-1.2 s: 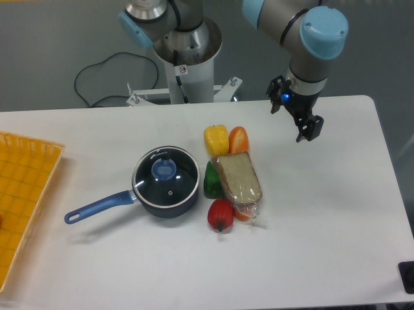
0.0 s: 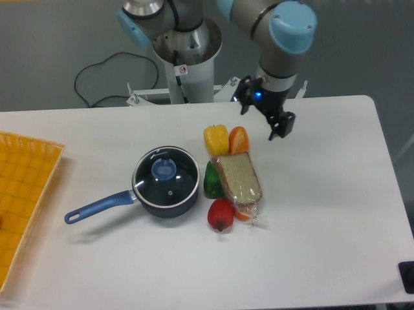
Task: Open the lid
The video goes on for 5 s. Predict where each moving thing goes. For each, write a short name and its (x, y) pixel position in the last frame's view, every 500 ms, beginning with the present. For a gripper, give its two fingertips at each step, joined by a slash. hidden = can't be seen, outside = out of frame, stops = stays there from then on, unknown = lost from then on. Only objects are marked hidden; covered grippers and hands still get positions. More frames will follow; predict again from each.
gripper: (272, 136)/(245, 113) (241, 138)/(214, 116) (208, 150)/(180, 130) (194, 148)/(163, 133) (187, 150)/(155, 137) (184, 156)/(150, 147) (180, 167)/(146, 160) (178, 172)/(144, 165) (178, 173)/(144, 166) (180, 175)/(147, 167) (185, 175)/(152, 167)

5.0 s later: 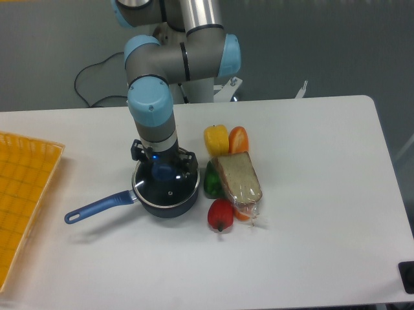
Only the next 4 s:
glass lid with blue knob: (166, 177) (166, 177) (168, 178) (172, 179) (174, 179) (180, 179) (191, 179) (201, 177) (206, 174)
gripper: (185, 175)/(152, 167) (184, 175)/(153, 168) (185, 175)/(154, 168) (182, 176)/(157, 170) (181, 175)/(159, 170) (184, 176)/(163, 171) (200, 174)/(178, 170) (209, 173)/(187, 168) (215, 169)/(193, 162)

